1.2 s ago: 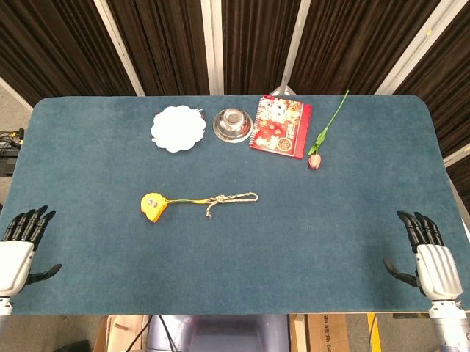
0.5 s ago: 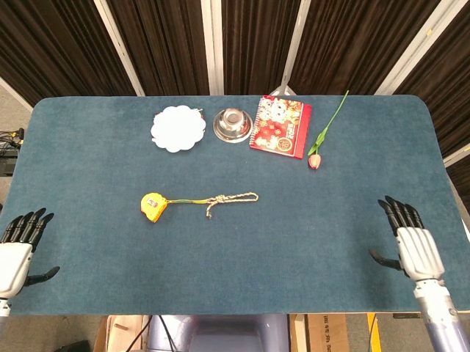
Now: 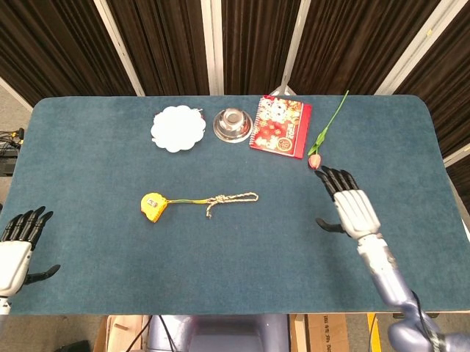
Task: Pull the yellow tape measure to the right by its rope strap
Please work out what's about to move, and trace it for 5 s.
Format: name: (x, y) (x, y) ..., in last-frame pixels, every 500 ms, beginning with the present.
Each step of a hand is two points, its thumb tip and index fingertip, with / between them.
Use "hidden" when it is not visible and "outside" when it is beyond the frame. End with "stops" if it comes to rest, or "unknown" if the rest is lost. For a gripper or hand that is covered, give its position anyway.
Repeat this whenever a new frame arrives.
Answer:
yellow tape measure: (154, 207) (154, 207) (154, 207) (154, 207) (154, 207) (154, 207) (154, 207) (160, 206) (191, 205) (235, 202) (280, 199)
beige knotted rope strap: (228, 200) (228, 200) (228, 200) (228, 200) (228, 200) (228, 200) (228, 200) (237, 198) (268, 191) (311, 182) (359, 176)
right robot hand: (316, 219)/(315, 172) (272, 209)/(269, 190) (256, 211)/(254, 196) (250, 204)/(250, 196) (248, 203)/(249, 197) (248, 202)/(249, 197) (248, 202)/(250, 197) (257, 200)/(259, 195) (289, 191)/(291, 186) (333, 181)/(335, 176) (381, 176)/(384, 171)

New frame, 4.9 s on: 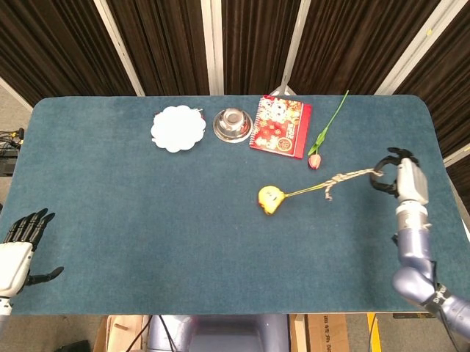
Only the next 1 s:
yellow tape measure: (271, 199) (317, 196) (328, 196)
beige knotted rope strap: (350, 177) (398, 173) (398, 176)
right robot hand: (372, 177)/(375, 172) (419, 173)/(423, 168) (418, 177)/(437, 150)

